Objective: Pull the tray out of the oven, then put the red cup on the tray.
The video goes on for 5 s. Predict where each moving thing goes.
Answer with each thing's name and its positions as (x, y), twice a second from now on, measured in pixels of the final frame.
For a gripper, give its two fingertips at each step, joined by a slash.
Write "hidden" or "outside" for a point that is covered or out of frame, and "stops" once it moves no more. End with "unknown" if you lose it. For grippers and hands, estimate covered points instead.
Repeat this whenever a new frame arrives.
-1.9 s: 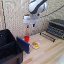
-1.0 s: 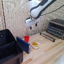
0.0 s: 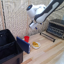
gripper: (41, 24)/(37, 28) (43, 24)/(39, 29) (44, 25)/(41, 29) (47, 25)/(43, 29) (48, 26)/(45, 30) (51, 26)/(48, 30) (54, 28)/(52, 32) (56, 28)/(53, 32) (56, 29)/(54, 33) (56, 29)/(55, 31) (55, 29)/(55, 30)

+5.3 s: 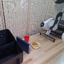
dark ridged oven tray: (57, 28) (56, 29) (55, 30) stops
gripper: (53, 30)/(53, 30) (50, 31)/(50, 31) (50, 31)/(50, 33) (51, 27)/(49, 31) (51, 25)/(47, 29) (48, 28)/(44, 31) (45, 28)/(41, 31) (43, 27)/(38, 30) (40, 28)/(35, 29) (38, 29)/(33, 30) (35, 32)/(29, 32)

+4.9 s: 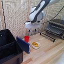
red cup: (27, 39) (27, 39) (27, 39) (27, 39) (27, 39) (27, 37) (28, 33) (28, 30) (33, 28) (38, 25) (44, 23)
gripper: (35, 31)/(30, 32) (33, 32)/(28, 32) (33, 35)/(28, 35) (34, 38)/(29, 38) (34, 40)/(29, 40) (32, 40)/(29, 40) (30, 39)/(29, 39) (31, 32)/(30, 32) (35, 26)/(35, 26) (40, 23)/(40, 23) (47, 23)/(46, 23)

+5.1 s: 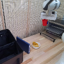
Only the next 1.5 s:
red cup: (45, 22) (50, 23) (51, 25) (52, 27)
gripper: (48, 24)/(48, 24) (54, 25)/(53, 24) (56, 26)/(56, 26) (55, 28)/(55, 28)

